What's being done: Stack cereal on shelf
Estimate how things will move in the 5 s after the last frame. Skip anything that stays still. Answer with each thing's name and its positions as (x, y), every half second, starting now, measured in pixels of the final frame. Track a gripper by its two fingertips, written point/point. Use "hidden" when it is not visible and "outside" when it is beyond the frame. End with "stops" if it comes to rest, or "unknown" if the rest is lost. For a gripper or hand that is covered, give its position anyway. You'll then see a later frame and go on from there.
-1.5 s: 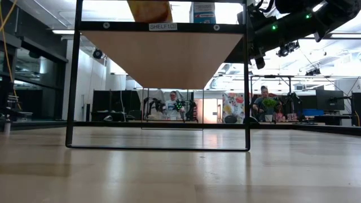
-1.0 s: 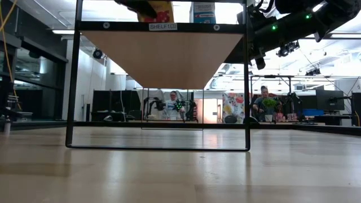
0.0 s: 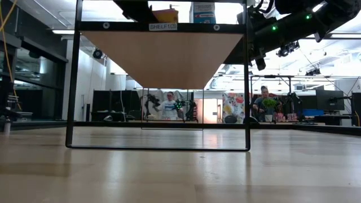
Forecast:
yellow cereal box: (164, 28) (166, 30) (167, 32) (168, 33) (168, 33) (168, 33) (168, 33) stops
robot's left gripper: (162, 26)/(161, 24) (161, 29)/(159, 26) (161, 9)/(160, 2) outside (145, 8)/(145, 8) (159, 32)/(159, 32) (155, 40)/(155, 40) (156, 47)/(156, 47) (149, 44)/(149, 44) (158, 51)/(158, 51) (143, 43)/(143, 43)

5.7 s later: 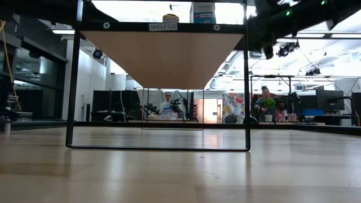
robot's left gripper: (119, 15)/(119, 15) (118, 18)/(118, 18) (118, 21)/(118, 21) (117, 23)/(117, 23) (118, 22)/(118, 22) (118, 22)/(118, 22) (117, 23)/(117, 23) (117, 23)/(117, 23) (118, 22)/(118, 22) (118, 22)/(118, 22) (115, 14)/(115, 14)
robot's right gripper: (226, 46)/(228, 51) (268, 34)/(271, 38) outside outside outside outside outside outside outside outside outside

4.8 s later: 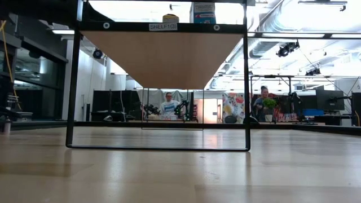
blue Rice Krispies box: hidden hidden (178, 2) (176, 3) (167, 4) (154, 1) (154, 7) (153, 8) stops

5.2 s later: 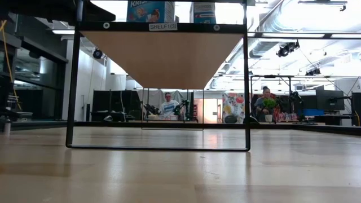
blue Rice Krispies box: (151, 9) (151, 9) (151, 9) (151, 9) (151, 9) (151, 9) (152, 9) (158, 9) (162, 10) (160, 10) (158, 10)
robot's left gripper: (115, 9)/(115, 9) (115, 8)/(115, 8) (115, 1)/(115, 1) outside outside outside (131, 5)/(131, 5) (139, 25)/(139, 25) (149, 38)/(149, 38) (153, 38)/(153, 38) (128, 1)/(128, 1)
robot's right gripper: outside (275, 14)/(275, 14) (275, 43)/(275, 43) (256, 38)/(256, 38) (254, 42)/(254, 42) stops

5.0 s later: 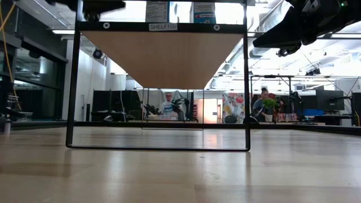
robot's left gripper: (128, 1)/(128, 1) (109, 3)/(109, 3) (93, 29)/(93, 29) (90, 33)/(90, 33) (90, 34)/(90, 34) (90, 34)/(90, 34) (89, 40)/(89, 40) (85, 44)/(85, 44) (85, 42)/(85, 42) (85, 34)/(85, 34) (85, 34)/(85, 34)
robot's right gripper: (254, 43)/(254, 43) (254, 43)/(254, 43) (253, 41)/(253, 41) (260, 45)/(260, 45) (274, 47)/(274, 47) (280, 41)/(280, 41) (279, 53)/(279, 53) (285, 46)/(285, 46) stops

